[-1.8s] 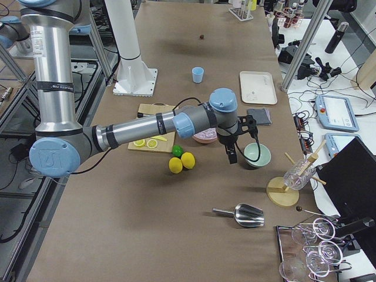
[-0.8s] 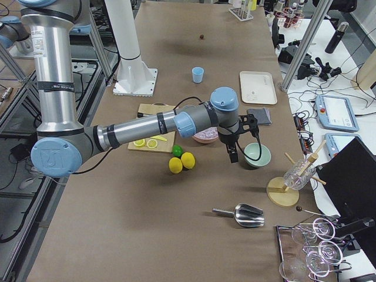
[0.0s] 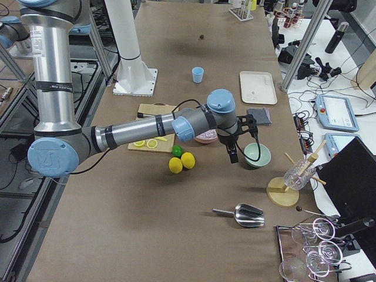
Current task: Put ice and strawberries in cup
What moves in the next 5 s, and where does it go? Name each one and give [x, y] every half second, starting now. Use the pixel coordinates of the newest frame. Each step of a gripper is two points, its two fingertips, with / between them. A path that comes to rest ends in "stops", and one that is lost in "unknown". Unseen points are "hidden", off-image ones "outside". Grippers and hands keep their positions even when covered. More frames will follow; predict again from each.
black gripper: [236, 162]/[233, 163] [238, 142]/[235, 143] [236, 130]/[233, 131] [232, 122]/[229, 123] [228, 116]/[225, 118] [223, 121]/[220, 123] [218, 125]/[215, 126] [214, 125]/[212, 126] stops

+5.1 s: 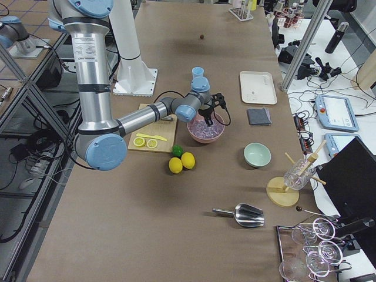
clear ice cube: [210, 126] [216, 113] [222, 101] [227, 88] [217, 76] [209, 67] [205, 68] [202, 68] hidden hidden hidden
black gripper: [211, 125]/[209, 126] [217, 112]/[215, 114] [223, 100]/[220, 101] [228, 87]/[226, 88] [218, 74]/[216, 76] [209, 66]/[208, 67] [206, 66]/[204, 68] [203, 67]/[201, 68] [205, 68]/[203, 69] [207, 68]/[205, 70] [209, 69]/[207, 70]

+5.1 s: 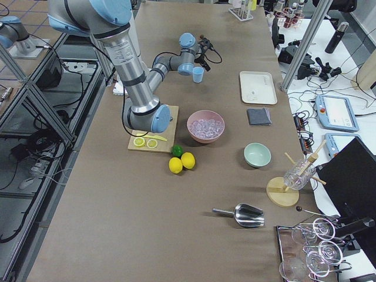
black gripper: [209, 69]/[207, 70] [219, 83]/[217, 85] [230, 98]/[227, 99] [235, 111]/[232, 112] [225, 121]/[222, 122] [216, 128]/[213, 130] [210, 129]/[207, 130] [206, 130]/[203, 131] stops

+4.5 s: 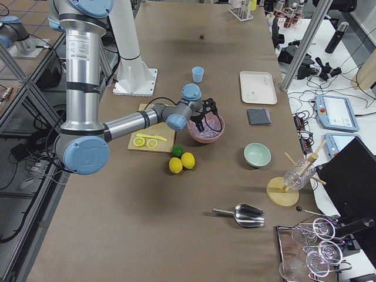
clear ice cube: [202, 132] [204, 131] [205, 130] [211, 123] [218, 110] [215, 96] [212, 82] [208, 71] [204, 66] [201, 63] [202, 65]
black gripper: [203, 131]/[201, 132] [205, 130]/[203, 131] [207, 129]/[204, 130] [212, 121]/[210, 123] [219, 109]/[216, 110] [216, 95]/[214, 96] [213, 81]/[211, 82] [209, 70]/[207, 71] [204, 65]/[203, 66] [201, 62]/[200, 63] [204, 64]/[202, 65]

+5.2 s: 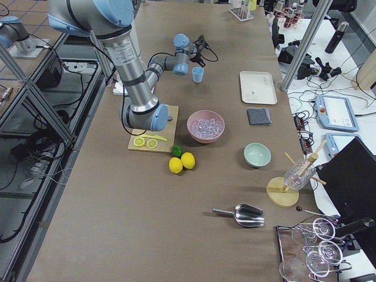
black gripper: [204, 65]/[203, 66] [207, 67]/[205, 68] [210, 69]/[208, 70] [218, 74]/[216, 76] [226, 79]/[224, 81] [230, 84]/[227, 85] [235, 95]/[233, 96] [242, 108]/[239, 109] [235, 116]/[232, 118] [226, 125]/[223, 126] [221, 128]/[218, 129]

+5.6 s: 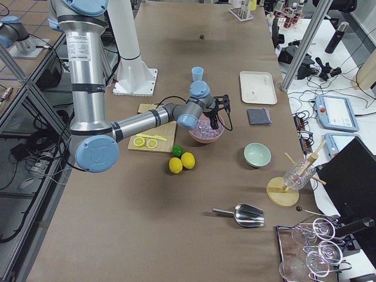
black gripper: [217, 129]/[214, 129] [217, 130]/[213, 130] [216, 131]/[212, 131] [216, 130]/[212, 131] [216, 129]/[212, 130] [215, 128]/[212, 129] [215, 126]/[212, 127] [216, 127]/[212, 128] [215, 129]/[211, 130] [212, 130]/[207, 131] [210, 131]/[206, 132]

